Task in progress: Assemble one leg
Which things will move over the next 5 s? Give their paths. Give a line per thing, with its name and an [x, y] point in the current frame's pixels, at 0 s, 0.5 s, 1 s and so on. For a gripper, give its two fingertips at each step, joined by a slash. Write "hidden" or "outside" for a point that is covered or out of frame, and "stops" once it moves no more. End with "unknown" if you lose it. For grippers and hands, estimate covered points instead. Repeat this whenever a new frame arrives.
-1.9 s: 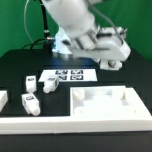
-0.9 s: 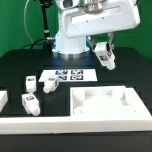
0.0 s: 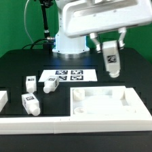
white table leg with marker tags: [112, 58] [113, 61] [120, 63] [121, 70] [121, 75] [126, 81] [130, 88] [129, 93] [128, 95] stops
gripper: [100, 53]/[113, 51] [106, 53]/[119, 51] [115, 56]/[128, 54] [115, 58]/[128, 57] [115, 68]/[127, 67] [120, 74]/[133, 73] [124, 82]/[136, 81] [124, 86]/[135, 84] [123, 88]/[134, 87] [116, 90]/[141, 87] [118, 92]/[144, 88]

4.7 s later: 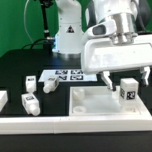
gripper: [116, 90]/[141, 87] [121, 93]/[148, 89] [114, 98]/[141, 93] [121, 96]/[135, 95] [120, 95]/[132, 96] [120, 93]/[129, 97] [120, 91]/[149, 92] [118, 94]/[146, 91] [123, 94]/[140, 92] [123, 93]/[136, 94] [122, 92]/[130, 96]

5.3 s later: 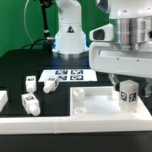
gripper: [122, 91]/[142, 95] [119, 93]/[148, 92] [124, 94]/[142, 92] [125, 94]/[138, 94] [123, 93]/[131, 96] [123, 91]/[142, 95] [119, 92]/[147, 91] [117, 92]/[141, 88] [123, 91]/[136, 90] [124, 88]/[135, 91] [126, 88]/[132, 92]

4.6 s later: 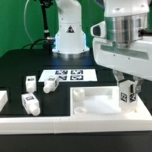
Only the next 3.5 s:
gripper: [125, 88]/[134, 91] [126, 89]/[131, 93] [127, 88]/[133, 94] [123, 88]/[146, 93] [116, 95]/[144, 95] [124, 94]/[136, 96] [130, 92]/[134, 97] [132, 94]/[131, 98]

